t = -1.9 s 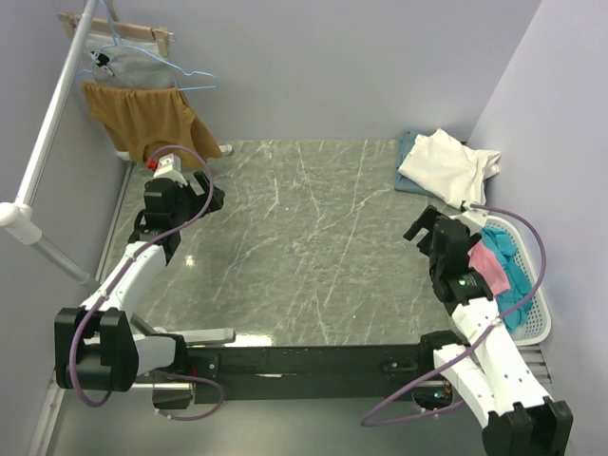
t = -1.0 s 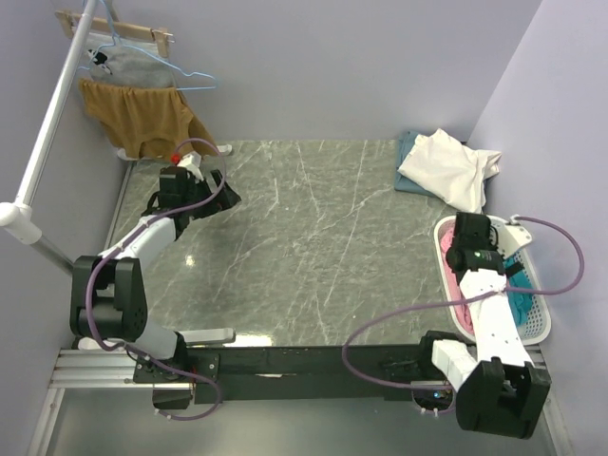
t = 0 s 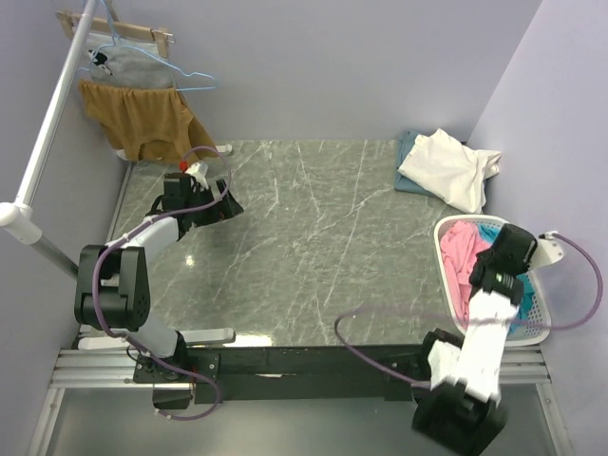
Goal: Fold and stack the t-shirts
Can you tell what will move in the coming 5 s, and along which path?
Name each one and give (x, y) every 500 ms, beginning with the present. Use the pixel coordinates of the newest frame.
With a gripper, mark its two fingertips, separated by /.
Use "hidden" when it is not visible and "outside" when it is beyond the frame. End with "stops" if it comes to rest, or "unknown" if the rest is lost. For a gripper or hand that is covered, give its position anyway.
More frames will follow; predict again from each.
pink t-shirt: (468, 272) (436, 239) (383, 255) (292, 239) (278, 260) (287, 275) (291, 276) (291, 276) (298, 238) (302, 237) (335, 235)
robot's left gripper: (218, 216)/(242, 209) (220, 204)/(242, 197) (217, 201)/(240, 195) (209, 208)/(233, 199) (198, 206)/(224, 196) (212, 217)/(236, 209) (230, 227)/(254, 220) (247, 227)/(247, 227) (223, 186)/(223, 186) (200, 187)/(201, 187) (170, 161)/(172, 160)
robot's right gripper: (495, 259)/(495, 259) (456, 173)/(456, 173) (357, 195)/(357, 195) (241, 171)/(241, 171) (302, 182)/(302, 182) (379, 241)/(379, 241) (369, 236)/(369, 236) (368, 237)/(368, 237) (396, 209)/(396, 209) (409, 209)/(409, 209) (450, 186)/(450, 186)

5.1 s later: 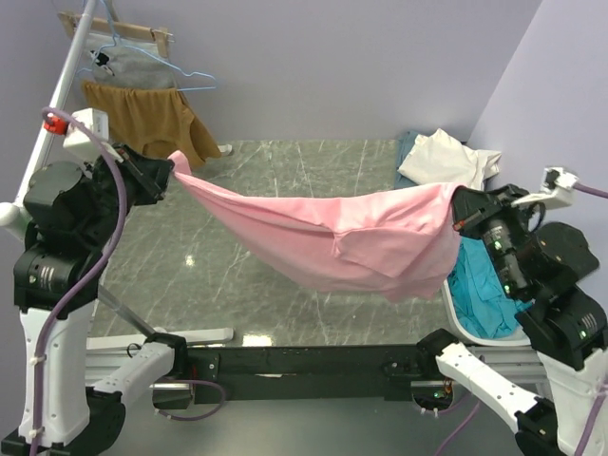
pink t-shirt: (344, 235) (310, 230) (285, 156) (305, 237) (302, 254) stops
robot's left gripper: (171, 159)/(173, 159) (198, 147)/(198, 147) (189, 112)/(189, 112) (196, 228)/(200, 226) (190, 241)/(217, 228) (200, 211)/(224, 195) (199, 196)/(225, 181) (185, 180)/(212, 164) (196, 198)/(224, 185) (212, 203)/(237, 192) (224, 178)/(247, 171)
robot's right gripper: (449, 182)/(449, 182) (392, 150)/(392, 150) (384, 124)/(384, 124) (366, 255)/(373, 257) (384, 232)/(413, 248) (385, 203)/(411, 217) (384, 197)/(411, 209) (386, 198)/(413, 209) (384, 202)/(410, 212) (383, 203)/(410, 213) (390, 206)/(416, 217)

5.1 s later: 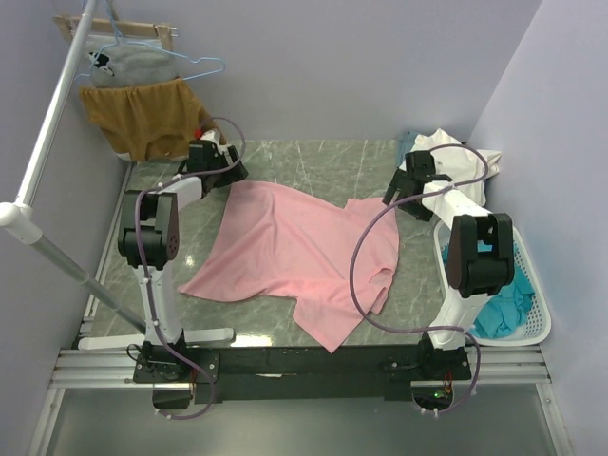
pink t-shirt: (302, 255) (302, 255) (302, 255) (303, 253) (301, 225) (300, 225) (300, 237) stops
robot's left gripper: (226, 180)/(247, 173) (241, 184)/(243, 183) (242, 185)/(242, 185) (238, 187)/(238, 187) (217, 155)/(217, 155) (217, 168)/(217, 168) (222, 191)/(222, 191) (222, 193)/(222, 193) (208, 226)/(233, 214) (219, 207)/(244, 196) (243, 215)/(266, 206)
robot's right gripper: (391, 206)/(417, 217) (395, 208)/(420, 222) (381, 200)/(399, 211) (383, 201)/(383, 201) (392, 142)/(392, 142) (385, 171)/(385, 171) (385, 190)/(385, 190) (389, 199)/(389, 199) (388, 224)/(393, 227) (385, 199)/(402, 207) (360, 202)/(375, 208)

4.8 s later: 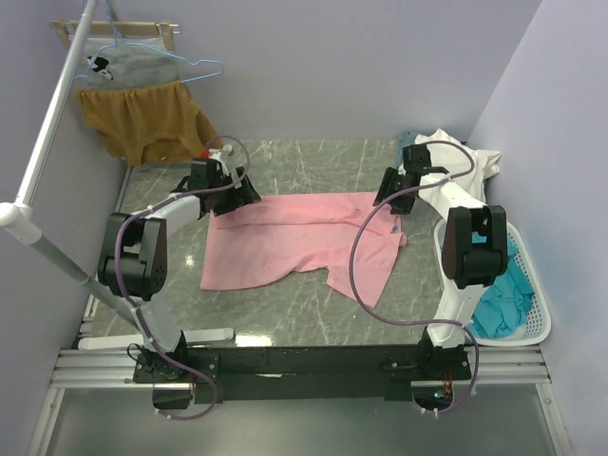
robot's left gripper: (237, 208)/(260, 198) (244, 215)/(267, 206) (243, 215)/(267, 206) (243, 216)/(266, 207) (237, 209)/(262, 201) (225, 206)/(249, 197) (216, 211)/(240, 200) (226, 208)/(228, 207) (212, 209)/(216, 208) (195, 207)/(222, 196) (223, 212)/(250, 204)
robot's right gripper: (374, 204)/(389, 211) (345, 204)/(361, 208) (356, 214)/(356, 214) (346, 232)/(346, 233) (354, 215)/(377, 219) (374, 208)/(392, 214) (387, 199)/(406, 207) (390, 205)/(393, 206) (389, 200)/(389, 200) (380, 198)/(399, 206) (351, 214)/(371, 217)

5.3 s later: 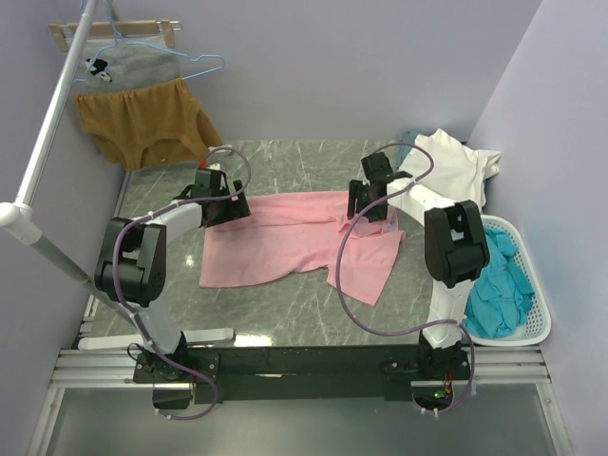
pink t-shirt: (300, 238) (300, 241) (295, 244) (293, 245) (293, 245) (293, 245) (294, 246) (297, 249) stops
robot's left gripper: (223, 221)/(249, 212) (222, 224)/(249, 216) (206, 227)/(234, 218) (223, 211)/(251, 204) (251, 202)/(276, 197) (256, 206)/(281, 201) (255, 207)/(280, 203) (251, 208)/(277, 204) (219, 206)/(249, 199) (200, 261)/(228, 244) (176, 275)/(200, 251)
robot's right gripper: (349, 218)/(368, 221) (349, 243)/(367, 241) (369, 242)/(390, 243) (367, 241)/(389, 245) (364, 265)/(385, 270) (356, 299)/(375, 305) (361, 305)/(361, 305) (373, 313)/(378, 316) (371, 307)/(393, 316) (367, 302)/(390, 308) (363, 295)/(387, 301)

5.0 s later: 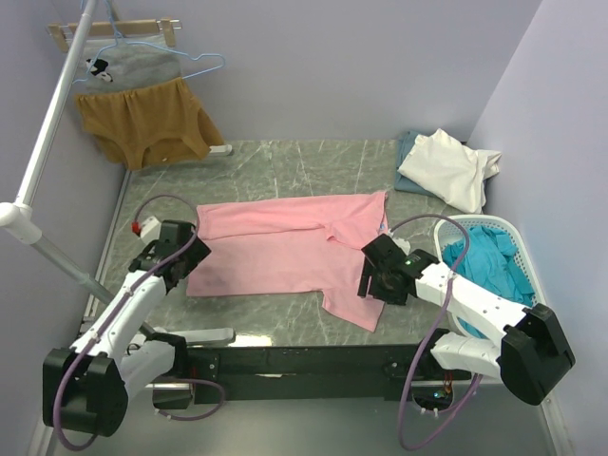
pink t-shirt: (297, 251) (297, 251) (297, 251) (297, 251) (297, 251) (297, 251) (297, 251) (297, 251) (297, 249) (296, 244) (295, 235)
white clothes rack: (84, 190) (79, 191) (66, 196) (68, 195) stops
robot's left gripper: (176, 275)/(200, 251) (148, 284)/(163, 255) (135, 285)/(146, 253) (154, 267)/(169, 240) (189, 279)/(209, 254) (184, 295)/(205, 268) (189, 300)/(203, 278) (197, 287)/(197, 287) (196, 286)/(196, 286) (197, 270)/(197, 270) (201, 250)/(201, 250)
robot's right gripper: (363, 295)/(387, 301) (364, 293)/(388, 299) (363, 291)/(387, 296) (362, 289)/(386, 294) (361, 289)/(385, 295) (359, 291)/(383, 297) (360, 298)/(383, 303) (366, 311)/(385, 319) (369, 312)/(369, 312) (372, 283)/(372, 283) (382, 255)/(382, 255)

